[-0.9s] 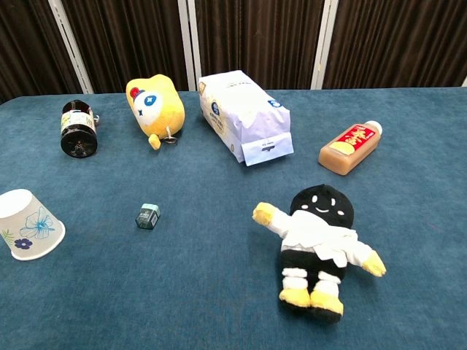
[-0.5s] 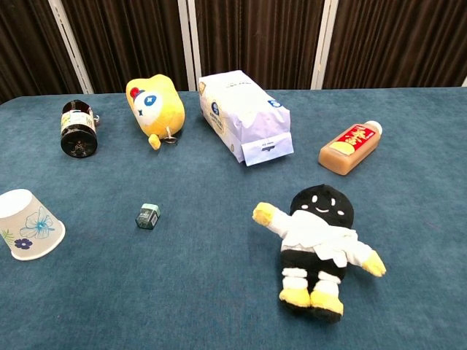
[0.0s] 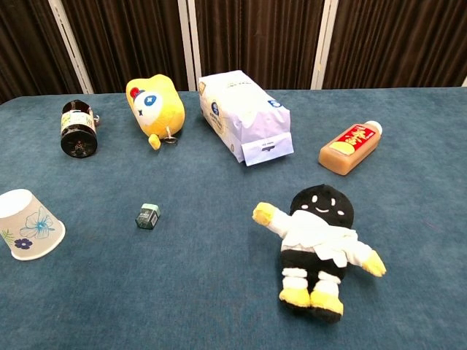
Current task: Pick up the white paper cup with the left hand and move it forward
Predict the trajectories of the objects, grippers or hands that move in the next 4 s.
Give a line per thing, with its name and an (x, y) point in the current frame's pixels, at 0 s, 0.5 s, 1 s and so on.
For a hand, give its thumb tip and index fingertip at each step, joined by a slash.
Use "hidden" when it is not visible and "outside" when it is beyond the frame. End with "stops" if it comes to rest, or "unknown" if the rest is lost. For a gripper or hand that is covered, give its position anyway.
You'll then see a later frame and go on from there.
white paper cup with flower print: (28, 225) (28, 225) (27, 225) (37, 221) (92, 198) (133, 190) (145, 201) stops
left robot hand: outside (0, 208)/(10, 144) (10, 224)/(34, 173) (27, 216)/(36, 184) (84, 193)/(89, 160) (128, 186)/(131, 153) (138, 200)/(148, 151) (78, 202)/(105, 117) (1, 195)/(33, 96)

